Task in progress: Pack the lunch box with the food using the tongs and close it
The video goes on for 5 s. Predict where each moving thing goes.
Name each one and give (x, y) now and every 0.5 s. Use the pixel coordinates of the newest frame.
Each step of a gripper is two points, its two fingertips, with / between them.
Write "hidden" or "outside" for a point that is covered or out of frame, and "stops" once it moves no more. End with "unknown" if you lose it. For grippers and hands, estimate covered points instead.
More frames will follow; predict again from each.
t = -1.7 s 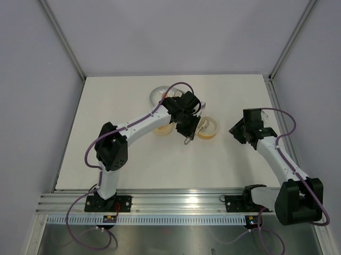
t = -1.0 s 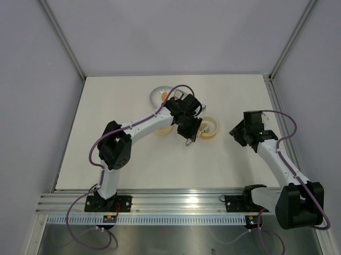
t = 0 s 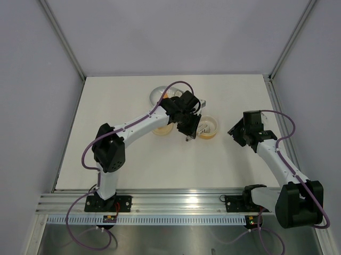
metal tongs: (196, 132) (181, 120) (171, 113) (169, 112) (170, 112) (171, 109) (169, 110) (170, 112) (183, 121) (195, 132) (200, 132)
red and white food piece: hidden hidden (174, 105) (174, 105) (174, 104) (174, 104) (172, 104) (173, 104) (190, 112) (203, 123) (208, 123)
robot's left gripper: (192, 136)/(195, 137) (181, 124)/(184, 125) (169, 121)/(171, 121) (166, 119)/(168, 119) (165, 119)/(169, 120) (166, 117)/(171, 117) (168, 118)/(171, 118) (164, 116)/(167, 116) (179, 126)/(182, 127) (191, 137)/(193, 138) (196, 137)/(199, 137)
robot's right gripper: (229, 132)/(235, 138) (229, 131)/(236, 138) (229, 130)/(237, 138) (229, 130)/(238, 139) (228, 130)/(238, 140) (228, 130)/(238, 140) (228, 130)/(238, 140) (228, 130)/(239, 140) (230, 129)/(240, 139) stops

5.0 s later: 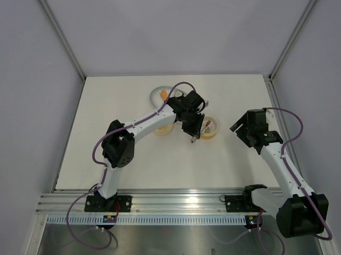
metal tongs: (201, 132) (204, 131) (201, 128) (140, 117) (133, 127) (128, 133) (123, 134) (120, 134) (120, 134) (120, 134) hidden
cream lid with orange tab: (162, 126) (162, 126) (162, 126) (162, 126) (162, 126) (162, 126) (162, 126) (162, 126) (161, 125) (160, 131) (194, 116)
robot's left gripper: (196, 137)/(199, 137) (197, 135)/(202, 136) (197, 133)/(200, 133) (143, 121)/(146, 121) (123, 132)/(135, 128) (140, 119)/(156, 120) (154, 126)/(165, 130) (158, 124)/(165, 126) (159, 124)/(162, 125) (159, 129)/(159, 129) (192, 109)/(192, 109)

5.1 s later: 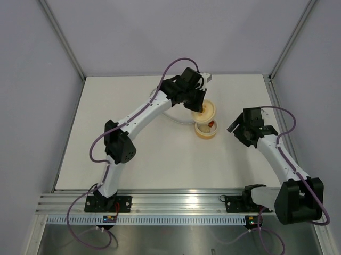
cream lid with orange tab: (204, 112) (205, 122) (206, 125) (206, 125) (206, 125) (206, 125) (206, 125) (208, 124) (208, 124) (205, 125) (203, 124)
robot's left gripper: (201, 110)/(201, 110) (204, 121)/(204, 121) (204, 123)/(207, 124) (199, 119)/(210, 124) (156, 107)/(169, 108) (151, 123)/(165, 124) (150, 123)/(164, 124) (149, 125)/(162, 126) stops
robot's right gripper: (230, 130)/(241, 139) (235, 133)/(246, 142) (234, 135)/(245, 144) (232, 133)/(244, 142) (212, 117)/(223, 122) (206, 117)/(214, 121) (208, 122)/(208, 122) (210, 121)/(210, 121) (209, 122)/(209, 122) (208, 122)/(208, 122) (205, 121)/(205, 121)

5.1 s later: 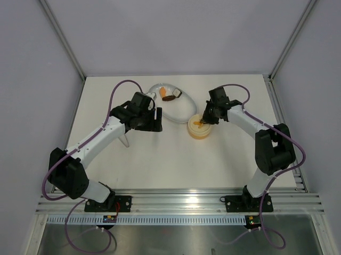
cream lid with orange tab: (199, 125) (199, 140) (200, 150) (199, 151) (197, 152) stops
round yellow lunch box: (199, 127) (197, 144) (196, 155) stops
robot's left gripper: (148, 128)/(161, 129) (153, 128)/(165, 129) (162, 135)/(172, 134) (163, 134)/(173, 133) (163, 135)/(172, 134) (163, 135)/(172, 134) (163, 135)/(173, 134) (163, 135)/(173, 134) (163, 135)/(173, 135) (175, 141)/(184, 140) (185, 142)/(190, 141)
robot's right gripper: (202, 123)/(202, 123) (197, 140)/(197, 140) (202, 146)/(202, 146) (202, 146)/(202, 146) (199, 148)/(199, 148) stops

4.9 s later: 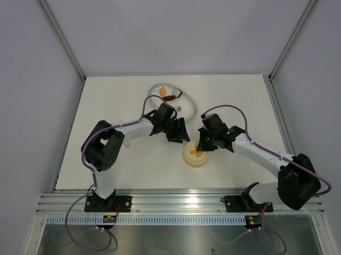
robot's left gripper: (183, 142)/(190, 140) (187, 145)/(187, 145) (181, 160)/(181, 160) (173, 149)/(173, 149) (173, 146)/(173, 146) (171, 144)/(171, 144) (170, 144)/(170, 144) (169, 144)/(169, 144) (168, 145)/(168, 145) stops
robot's right gripper: (199, 149)/(199, 149) (199, 149)/(199, 149) (196, 144)/(196, 144) (196, 144)/(202, 143) (196, 144)/(202, 143) (194, 143)/(196, 143) (193, 142)/(193, 142) (193, 140)/(193, 140) (193, 143)/(193, 143) stops

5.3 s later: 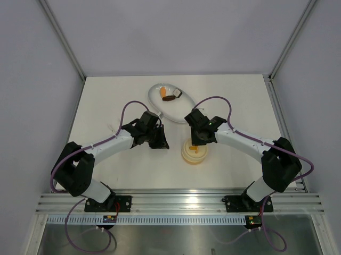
cream lid with orange tab: (196, 149) (195, 150) (194, 150) (192, 151) (190, 152) (190, 154) (191, 152) (192, 146) stops
robot's left gripper: (169, 147)/(169, 147) (168, 147)/(168, 147) (168, 148)/(168, 148) (174, 141)/(174, 141) (184, 139)/(184, 139) (186, 146)/(186, 146) (182, 148)/(182, 148) (183, 160)/(183, 160) (173, 151)/(176, 150) (171, 144)/(179, 143) (182, 140)/(194, 143)
robot's right gripper: (196, 143)/(196, 143) (195, 144)/(195, 144) (195, 145)/(195, 145) (193, 145)/(193, 145) (190, 147)/(190, 147) (190, 148)/(190, 148) (191, 147)/(191, 147) (191, 139)/(191, 139) (190, 139)/(190, 139) (196, 130)/(206, 131) (206, 140)/(216, 143)

